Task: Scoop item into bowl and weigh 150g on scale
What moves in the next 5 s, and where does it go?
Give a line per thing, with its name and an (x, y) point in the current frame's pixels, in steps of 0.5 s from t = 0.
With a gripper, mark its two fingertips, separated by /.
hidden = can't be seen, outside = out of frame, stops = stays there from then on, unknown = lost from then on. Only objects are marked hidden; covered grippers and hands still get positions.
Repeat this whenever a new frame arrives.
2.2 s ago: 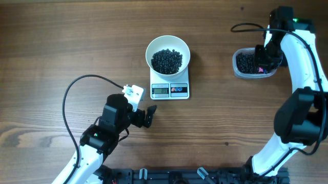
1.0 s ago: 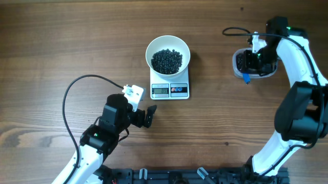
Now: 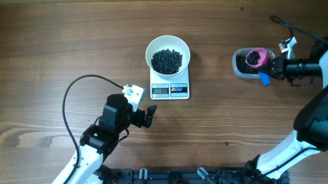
pink scoop with blue handle: (259, 63) (242, 52) hidden hidden hidden (240, 51) (264, 65) (259, 67) (251, 67) (246, 67) (256, 67)
robot's right gripper: (259, 69)/(259, 69) (230, 47)/(230, 47) (183, 54)/(183, 54) (178, 68)/(178, 68) (180, 55)/(180, 55) (254, 59)/(254, 59) (262, 74)/(263, 74) (265, 72)/(265, 72) (248, 74)/(248, 74) (241, 75)/(242, 75) (256, 73)/(256, 73)

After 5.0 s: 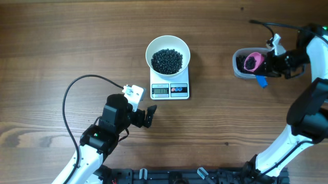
pink scoop with blue handle: (256, 67) (244, 57) hidden hidden hidden (261, 63) (262, 68) (260, 72) (253, 75) (246, 74) (246, 72)
robot's right gripper: (256, 73)/(256, 73) (244, 64)/(244, 64) (184, 57)/(184, 57) (182, 57)/(182, 57) (184, 50)/(184, 50) (260, 66)/(260, 66) (263, 76)/(263, 76) (262, 78)/(262, 78) (247, 78)/(248, 78) (240, 77)/(246, 78) (235, 64)/(247, 71)

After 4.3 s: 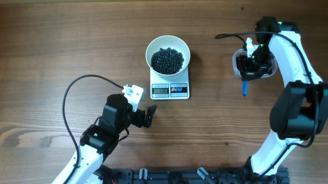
pink scoop with blue handle: (247, 75) (246, 73) (246, 71) (245, 69) (248, 67) (255, 62) (260, 53) (271, 64) (270, 70) (261, 72) hidden
robot's right gripper: (243, 79)/(244, 79) (238, 74)/(249, 78) (224, 74)/(235, 86) (235, 78)/(240, 88) (234, 78)/(234, 78) (245, 80)/(245, 80) (246, 71)/(246, 71) (274, 75)/(275, 75) (270, 83)/(270, 83) (262, 84)/(263, 83) (252, 85)/(254, 84)

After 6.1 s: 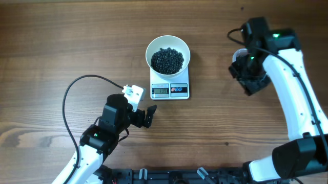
pink scoop with blue handle: hidden hidden (253, 69) (252, 68) (254, 63) (253, 56) (260, 62) (265, 62) (259, 65) (255, 64) (256, 62)
robot's right gripper: (235, 78)/(246, 91) (238, 92)/(240, 108) (250, 77)/(250, 91) (248, 82)/(249, 90) (251, 81)/(252, 82) (260, 66)/(260, 66) (273, 68)/(274, 68) (270, 60)/(271, 60) (251, 63)/(252, 63) (255, 63)/(255, 63) (264, 64)/(265, 64)

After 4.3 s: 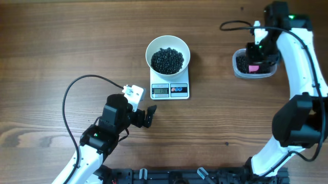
pink scoop with blue handle: (255, 65) (255, 62) (258, 61) (261, 58) (223, 44) (180, 46) (182, 52) (178, 49) (174, 47) (172, 45) (199, 36)
robot's right gripper: (252, 63)/(253, 63) (259, 65)/(260, 65) (276, 69)/(277, 69) (285, 66)/(286, 66) (244, 49)/(244, 49) (197, 52)/(197, 52) (194, 56)/(195, 56) (188, 50)/(188, 50) (188, 48)/(188, 48) (187, 46)/(188, 46) (212, 37)/(213, 37)

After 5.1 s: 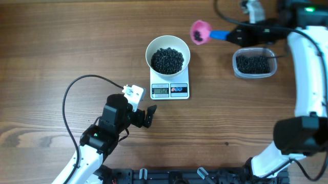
pink scoop with blue handle: (206, 34) (269, 57) hidden (184, 19) (181, 30) (178, 40) (177, 48) (178, 46) (180, 45) (185, 42) (183, 40)
robot's right gripper: (229, 38)/(230, 38) (281, 59)/(282, 59) (274, 53)/(275, 53) (192, 33)/(193, 33) (190, 50)/(190, 49) (184, 54)/(184, 54) (190, 47)/(191, 47) (204, 40)/(204, 40) (205, 40)/(205, 40) (198, 44)/(199, 44) (197, 42)/(198, 42)

